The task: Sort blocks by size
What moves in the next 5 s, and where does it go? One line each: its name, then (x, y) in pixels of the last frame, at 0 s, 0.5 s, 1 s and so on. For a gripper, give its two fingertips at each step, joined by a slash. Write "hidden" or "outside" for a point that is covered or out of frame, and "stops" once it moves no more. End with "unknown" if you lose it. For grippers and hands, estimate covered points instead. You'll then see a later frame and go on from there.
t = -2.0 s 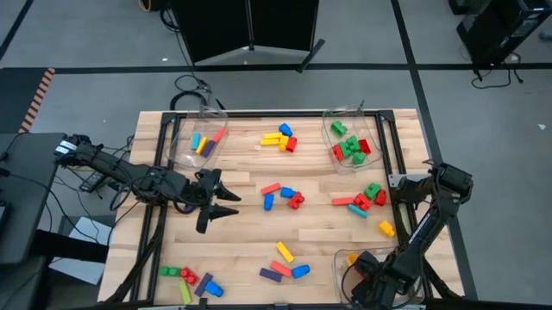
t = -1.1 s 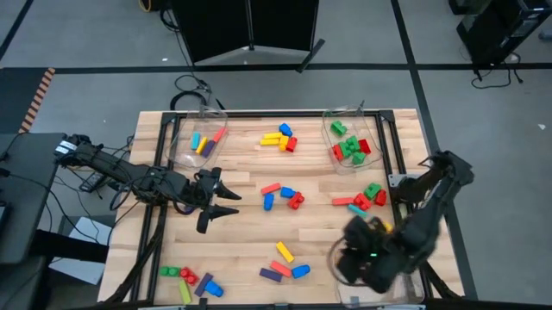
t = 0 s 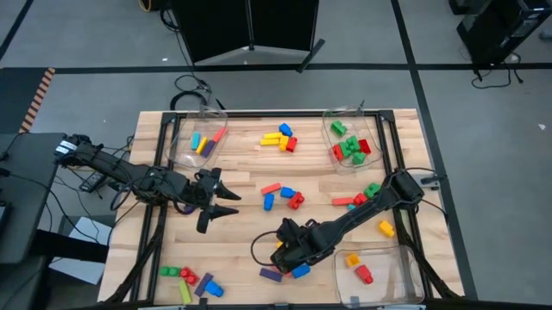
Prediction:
yellow bar block: (285, 251) (285, 251) hidden hidden hidden hidden (279, 196) (278, 164) (279, 146) stops
robot's left gripper: (241, 200)/(239, 212) (240, 201)/(238, 213) (240, 201)/(238, 213) (240, 201)/(238, 213) (240, 201)/(238, 213) (241, 198)/(239, 210) (241, 178)/(244, 188) (254, 150)/(259, 157) (259, 132)/(262, 136) (276, 128)/(280, 133) (283, 131)/(285, 134)
robot's right gripper: (283, 249)/(293, 239) (282, 256)/(296, 241) (279, 261)/(291, 247) (289, 255)/(299, 245) (290, 253)/(292, 250) (292, 241)/(295, 238) (288, 203)/(290, 199) (278, 171)/(278, 168) (280, 154)/(280, 152) stops

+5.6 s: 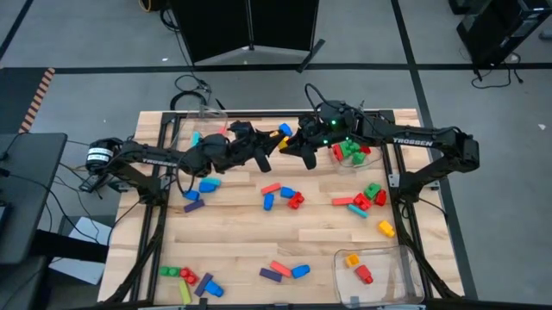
yellow bar block: (279, 141) (238, 130) hidden (202, 146) (199, 144) stops
robot's left gripper: (284, 132)/(285, 134) (244, 114)/(246, 116) (206, 128)/(209, 128) (206, 139)/(209, 139) (203, 138)/(210, 140) (204, 123)/(211, 126) (202, 114)/(210, 117) (203, 117)/(211, 120) (202, 122)/(210, 126) stops
robot's right gripper: (280, 150)/(280, 146) (283, 151)/(285, 144) (283, 142)/(287, 135) (283, 141)/(287, 134) (283, 140)/(287, 134) (286, 133)/(292, 126) (300, 124)/(309, 119) (284, 141)/(292, 135) (276, 142)/(286, 134) (271, 140)/(286, 130) (270, 135)/(285, 125)

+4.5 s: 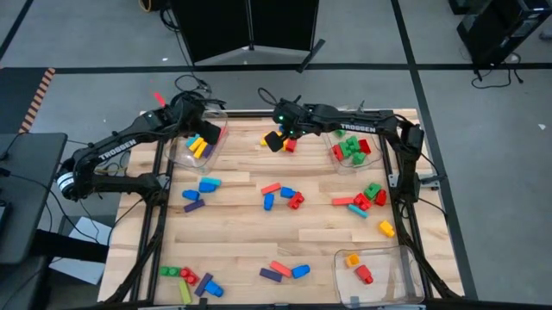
robot's right gripper: (271, 140)/(286, 130) (270, 135)/(285, 125) (278, 139)/(296, 139) (283, 148)/(299, 149) (284, 150)/(299, 150) (288, 146)/(302, 146) (290, 146)/(303, 145) (290, 148)/(304, 146) (291, 147)/(303, 142) (295, 150)/(301, 147) (296, 155)/(302, 152)

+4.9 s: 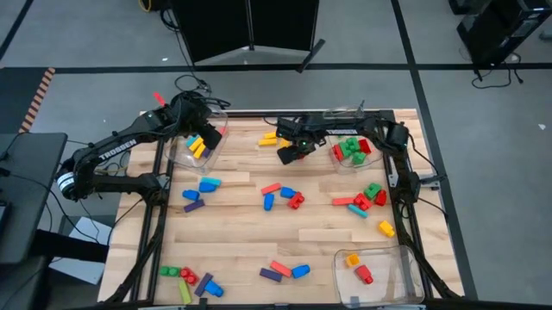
red toy brick: (299, 152) hidden hidden hidden (363, 270) stops
red toy brick: (364, 274) (364, 274) (364, 274) (364, 274) hidden hidden hidden (376, 276) stops
robot's left gripper: (209, 122)/(215, 128) (207, 123)/(213, 128) (222, 141)/(227, 148) (229, 161)/(233, 170) (238, 165)/(241, 175) (238, 171)/(240, 181) (239, 171)/(241, 181) (238, 184)/(238, 194) (220, 205)/(220, 211) (222, 208)/(223, 213) (216, 200)/(216, 216)
robot's right gripper: (296, 156)/(302, 153) (302, 158)/(309, 155) (341, 207)/(349, 205) (370, 266)/(379, 264) (377, 279)/(385, 276) (373, 281)/(383, 277) (376, 281)/(389, 276) (369, 237)/(381, 232) (335, 204)/(346, 197) (325, 196)/(336, 188) (324, 195)/(335, 189)

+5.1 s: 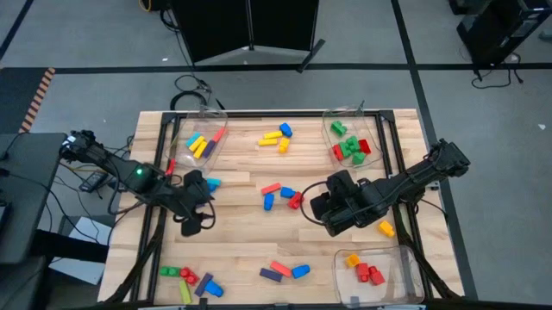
robot's left gripper: (213, 199)/(213, 216) (200, 228)/(198, 241) (191, 253)/(188, 267) (190, 260)/(187, 274) (199, 258)/(195, 275) (201, 253)/(195, 279) (203, 269)/(194, 294) (198, 256)/(190, 280) (197, 250)/(189, 272) (196, 258)/(192, 268) (198, 255)/(196, 263)
robot's right gripper: (323, 195)/(335, 190) (322, 196)/(333, 191) (322, 204)/(333, 197) (321, 206)/(331, 199) (321, 206)/(331, 199) (320, 205)/(331, 198) (318, 207)/(328, 200) (318, 208)/(328, 201) (316, 209)/(327, 202) (315, 209)/(325, 203) (317, 215)/(327, 207)

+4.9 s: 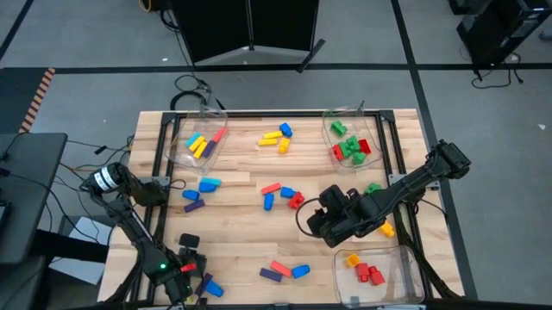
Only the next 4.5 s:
red studded toy brick: hidden hidden (263, 207) (287, 158) (310, 139) (313, 134) (317, 130) stops
robot's left gripper: (196, 258)/(194, 266) (218, 239)/(220, 247) (270, 203)/(272, 210) (292, 153)/(292, 160) (315, 140)/(314, 146) (319, 135)/(319, 140) (321, 130)/(321, 134) (322, 127)/(322, 132) (322, 130)/(323, 135) (322, 134)/(323, 139)
robot's right gripper: (316, 212)/(326, 205) (331, 218)/(340, 209) (359, 198)/(368, 191) (346, 174)/(354, 170) (323, 140)/(328, 135) (322, 135)/(328, 128) (327, 127)/(334, 118) (328, 127)/(333, 118) (317, 126)/(322, 115) (311, 127)/(314, 121)

